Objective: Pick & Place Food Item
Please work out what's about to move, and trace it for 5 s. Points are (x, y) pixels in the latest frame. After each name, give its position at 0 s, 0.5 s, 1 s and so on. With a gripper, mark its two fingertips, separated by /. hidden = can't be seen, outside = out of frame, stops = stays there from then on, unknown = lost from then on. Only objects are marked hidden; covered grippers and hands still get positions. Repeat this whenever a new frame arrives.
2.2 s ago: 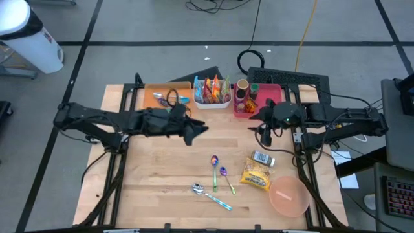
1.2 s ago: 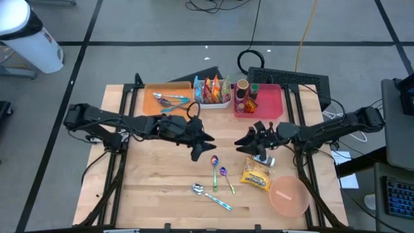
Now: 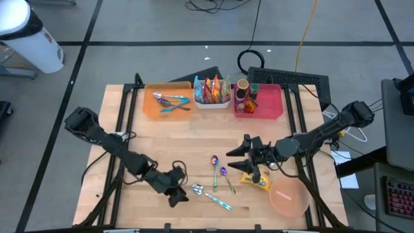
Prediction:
spoon with blue checkered handle: (211, 196) (211, 196) (211, 196) (212, 197) (214, 199) (209, 193) (197, 169) (182, 142) (175, 120) (175, 104) (173, 100)
robot's left gripper: (186, 195)/(189, 201) (184, 185)/(189, 188) (188, 187)/(193, 190) (197, 190)/(201, 193) (198, 190)/(198, 190) (195, 186)/(196, 186) (181, 160)/(181, 160) (165, 132)/(165, 132) (154, 113)/(154, 113) (158, 99)/(158, 99) (157, 94)/(157, 94)
robot's right gripper: (227, 163)/(226, 155) (234, 177)/(232, 166) (243, 189)/(241, 179) (243, 189)/(241, 179) (243, 189)/(241, 179) (243, 190)/(241, 179) (242, 189)/(241, 179) (237, 180)/(236, 170) (222, 149)/(223, 140) (218, 132)/(220, 124) (219, 132)/(221, 124)

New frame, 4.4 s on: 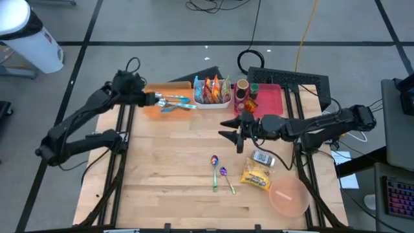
spoon with blue checkered handle: (175, 104) (173, 101) (171, 97) (170, 97) (171, 100) (171, 100) (171, 100) (171, 101) (171, 102) stops
robot's left gripper: (159, 101)/(159, 101) (158, 95)/(158, 95) (155, 93)/(155, 93) (154, 93)/(154, 93) (155, 98)/(156, 98) (157, 99)/(157, 98) (155, 99)/(157, 99) (155, 99)/(156, 99) (153, 99)/(159, 99) (157, 101)/(164, 99) (162, 86)/(165, 86)

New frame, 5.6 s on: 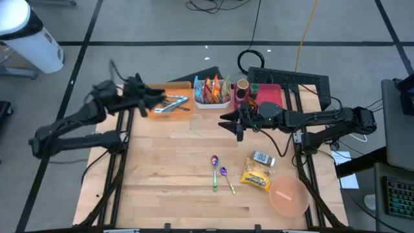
spice jar with silver lid: (263, 159) (263, 159) (263, 159) (263, 159) (263, 159) (263, 159) (263, 159) (261, 158) (255, 155) (251, 152) (246, 150)
robot's left gripper: (166, 90)/(167, 96) (191, 123)/(192, 130) (207, 155)/(206, 162) (214, 157)/(214, 162) (217, 145)/(216, 149) (215, 145)/(214, 150) (215, 140)/(214, 145) stops
robot's right gripper: (218, 123)/(220, 117) (218, 124)/(220, 119) (222, 134)/(223, 130) (228, 157)/(225, 151) (245, 157)/(245, 148) (272, 155)/(275, 147) (272, 166)/(275, 159) (270, 164)/(274, 158) (263, 161)/(267, 155) (263, 158)/(267, 152) (255, 157)/(259, 152)

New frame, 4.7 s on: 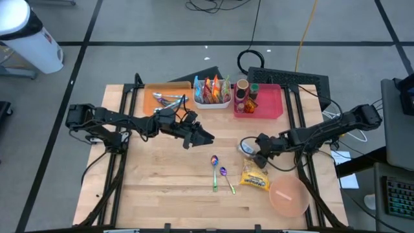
spice jar with silver lid: (248, 151) (245, 149) (242, 145) (240, 144) (240, 144) (240, 144) (240, 144) (240, 144) (241, 145) (240, 145) (239, 142)
robot's left gripper: (215, 138)/(213, 142) (215, 138)/(213, 142) (215, 139)/(213, 143) (213, 140)/(213, 145) (213, 139)/(213, 144) (212, 142)/(211, 147) (211, 146)/(210, 150) stops
robot's right gripper: (261, 157)/(265, 152) (255, 156)/(259, 150) (251, 153)/(257, 146) (241, 153)/(246, 147) (239, 135)/(246, 129) (235, 138)/(244, 131) (234, 141)/(243, 136) (235, 146)/(244, 140) (233, 149)/(242, 143) (240, 152)/(249, 146) (242, 152)/(248, 148)

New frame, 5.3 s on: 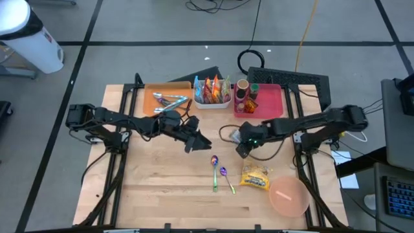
robot's left gripper: (212, 144)/(212, 148) (212, 133)/(215, 132) (220, 132)/(223, 130) (229, 138)/(233, 136) (229, 134)/(233, 133) (230, 134)/(234, 133) (229, 130)/(232, 131) (228, 128)/(230, 128) (226, 132)/(231, 133) (228, 133)/(234, 133) (227, 136)/(232, 136)
robot's right gripper: (239, 148)/(244, 143) (233, 142)/(236, 137) (228, 144)/(231, 138) (235, 148)/(237, 142) (234, 147)/(237, 141) (235, 147)/(237, 141) (237, 149)/(240, 142) (237, 149)/(240, 143) (238, 150)/(240, 143) (236, 147)/(237, 140) (231, 144)/(233, 136)

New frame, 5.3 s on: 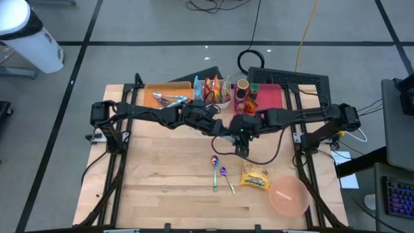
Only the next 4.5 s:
spice jar with silver lid: (230, 138) (230, 138) (230, 140) (233, 138) (237, 128) (239, 119) (239, 115) stops
robot's left gripper: (227, 134)/(232, 134) (226, 136)/(230, 136) (227, 135)/(230, 136) (226, 133)/(229, 134) (234, 121)/(233, 120) (233, 118)/(233, 116) (233, 113)/(232, 111) stops
robot's right gripper: (233, 145)/(234, 137) (233, 145)/(234, 137) (230, 148)/(232, 136) (234, 140)/(236, 128) (244, 125)/(247, 112) (236, 127)/(241, 113) (238, 122)/(245, 109) (237, 121)/(244, 109) (238, 120)/(244, 109) (238, 118)/(243, 109)

